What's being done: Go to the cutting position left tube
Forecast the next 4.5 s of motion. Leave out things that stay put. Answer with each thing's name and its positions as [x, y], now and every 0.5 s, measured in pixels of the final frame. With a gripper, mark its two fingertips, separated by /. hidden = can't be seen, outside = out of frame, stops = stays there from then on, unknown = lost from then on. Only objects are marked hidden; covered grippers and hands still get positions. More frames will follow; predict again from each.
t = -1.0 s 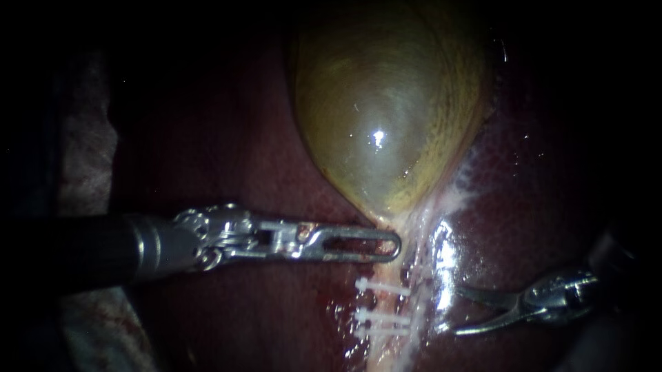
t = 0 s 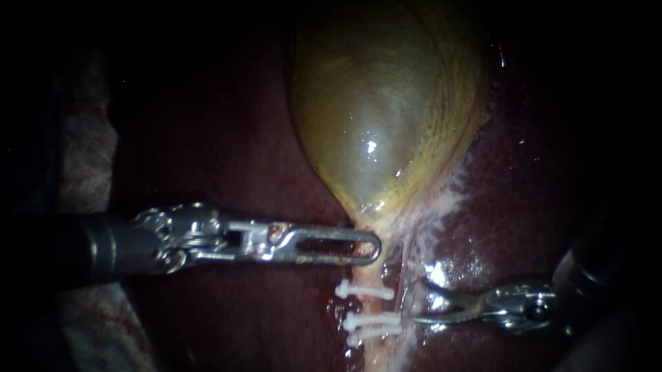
right gripper: [418, 280]/[410, 319] [392, 289]/[377, 325] [381, 298]/[365, 332] [382, 307]/[370, 339] [381, 307]/[366, 334] [379, 308]/[360, 330] [368, 311]/[351, 328] [356, 313]/[340, 324] stops

